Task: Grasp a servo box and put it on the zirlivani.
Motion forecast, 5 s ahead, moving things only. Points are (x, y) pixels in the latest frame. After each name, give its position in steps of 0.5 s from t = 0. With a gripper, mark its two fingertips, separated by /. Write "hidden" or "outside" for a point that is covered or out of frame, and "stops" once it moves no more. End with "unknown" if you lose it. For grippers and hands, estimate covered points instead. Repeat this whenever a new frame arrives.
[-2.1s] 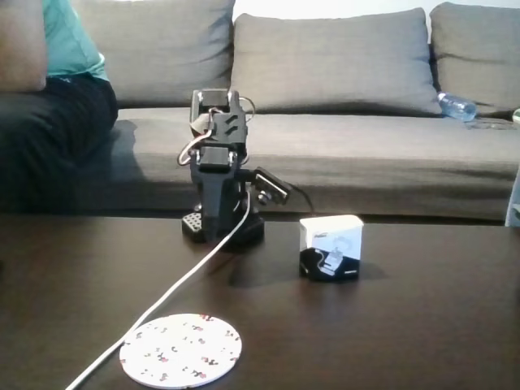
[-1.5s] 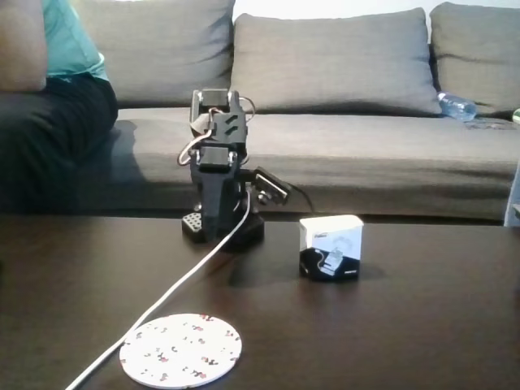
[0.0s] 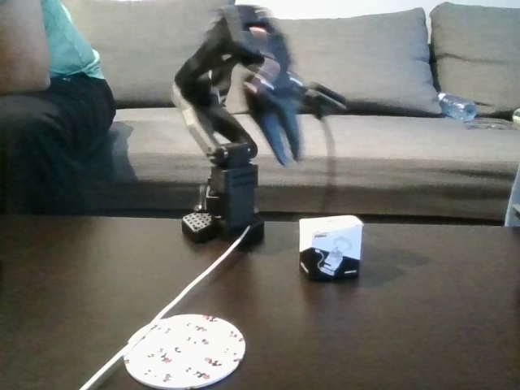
black and white servo box: (331, 248) (331, 248) (331, 248) (331, 248) (331, 248) (331, 248) (331, 248) (330, 247) (329, 246) (328, 244) (334, 232)
gripper: (289, 172)/(300, 169) (292, 189)/(308, 193) (292, 184)/(332, 194) (305, 185)/(338, 197) (302, 193)/(336, 206) (300, 206)/(332, 224) (300, 219)/(332, 244) (299, 221)/(331, 248) (299, 227)/(316, 241) stops

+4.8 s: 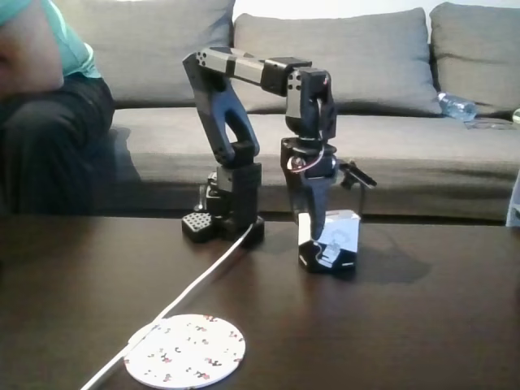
black and white servo box: (328, 241) (342, 219) (317, 225) (267, 250) (218, 268) (175, 276) (159, 300) (156, 316) stops
gripper: (299, 227)/(314, 240) (302, 218)/(317, 230) (300, 206)/(312, 211) (241, 215)/(241, 215) (194, 249)/(181, 261) (159, 253)/(137, 270) (147, 270)/(121, 287) (146, 265)/(97, 298) (164, 230)/(122, 260) (196, 218)/(190, 226) (204, 268)/(204, 268)

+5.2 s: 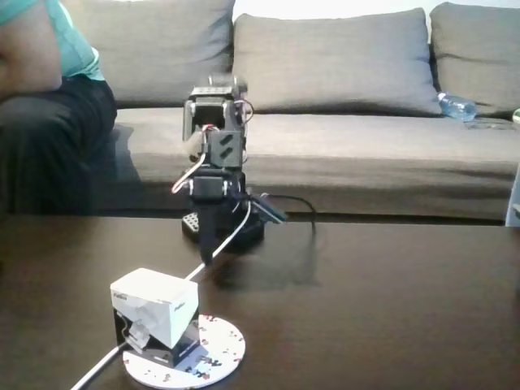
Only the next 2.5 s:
gripper: (207, 265)/(207, 265) (206, 250)/(206, 250) (206, 250)/(206, 250) (218, 250)/(218, 250) (228, 249)/(228, 249) (228, 249)/(228, 249)

